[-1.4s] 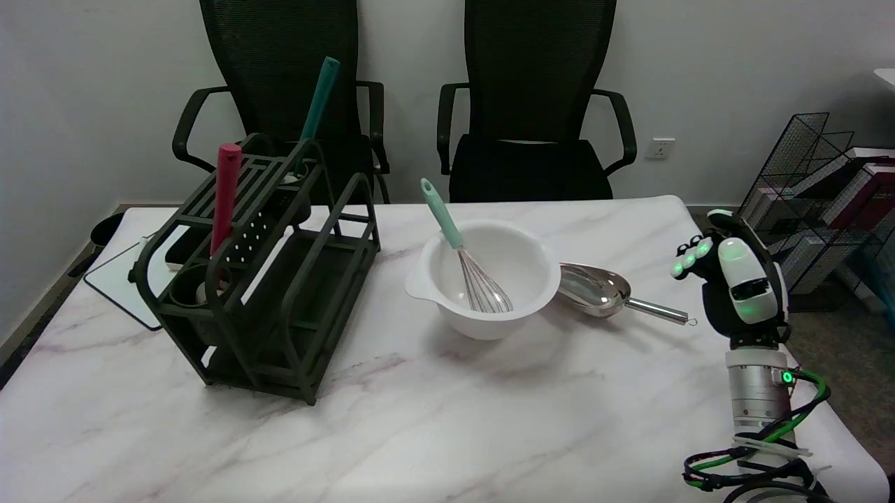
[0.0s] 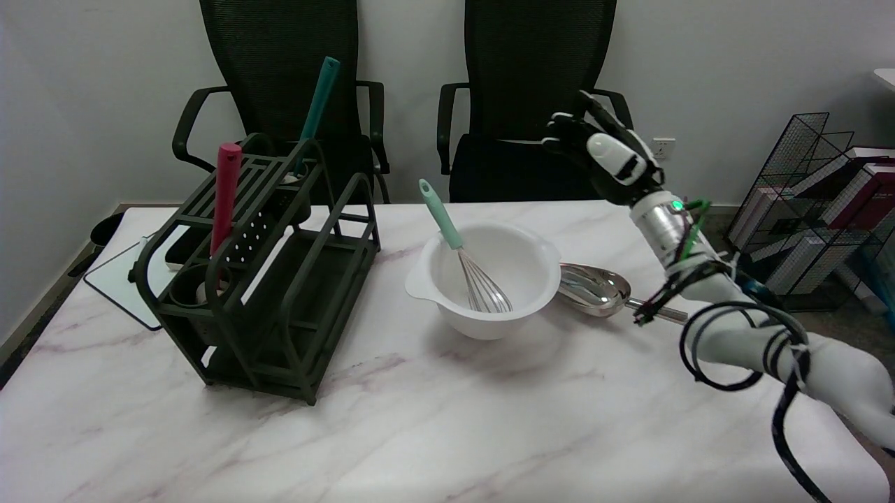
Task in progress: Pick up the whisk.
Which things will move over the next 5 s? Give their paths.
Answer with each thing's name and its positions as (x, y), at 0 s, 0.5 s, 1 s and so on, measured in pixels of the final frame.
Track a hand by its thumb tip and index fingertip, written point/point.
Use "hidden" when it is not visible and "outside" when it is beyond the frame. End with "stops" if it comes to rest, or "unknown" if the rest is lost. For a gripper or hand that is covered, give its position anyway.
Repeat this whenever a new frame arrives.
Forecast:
five-fingered robot hand: (592, 141)/(579, 95) (520, 131)/(518, 103) (471, 141)/(474, 118) (427, 157)/(434, 135) (413, 168)/(422, 145) (413, 174)/(424, 151) (412, 180)/(422, 158) (409, 185)/(419, 162) (407, 185)/(416, 161) (412, 186)/(418, 161) (420, 189)/(424, 162)

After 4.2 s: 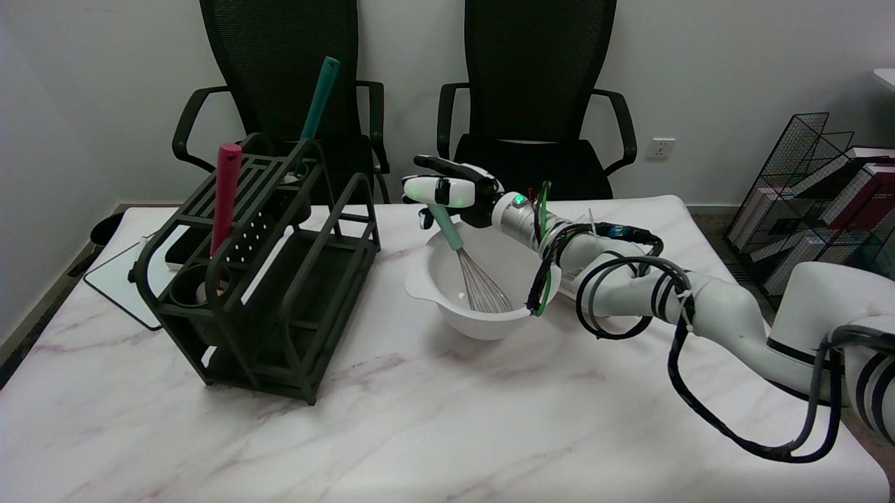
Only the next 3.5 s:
whisk with mint green handle: (464, 254) (470, 251) (480, 248) (495, 246) (504, 246) (504, 241) (527, 220) (556, 195)
five-fingered robot hand: (407, 184)/(415, 161) (415, 187)/(421, 162) (427, 187)/(433, 165) (446, 182)/(456, 172) (465, 178)/(476, 174) (468, 174)/(480, 171) (521, 136)/(523, 144) (587, 89)/(577, 110)

